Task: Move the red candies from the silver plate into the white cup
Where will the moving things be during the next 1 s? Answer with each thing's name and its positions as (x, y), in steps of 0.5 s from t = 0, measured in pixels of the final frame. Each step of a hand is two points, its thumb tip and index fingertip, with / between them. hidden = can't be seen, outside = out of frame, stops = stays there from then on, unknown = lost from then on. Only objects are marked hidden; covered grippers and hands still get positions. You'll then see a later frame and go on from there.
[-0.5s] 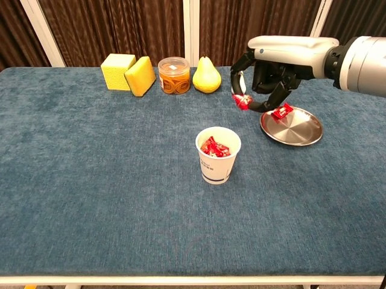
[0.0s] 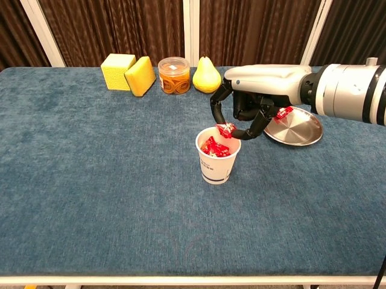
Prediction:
red wrapped candy: (226, 129) (222, 141) (221, 146)
black and white robot hand: (234, 134)/(222, 123) (236, 124)/(215, 104) outside

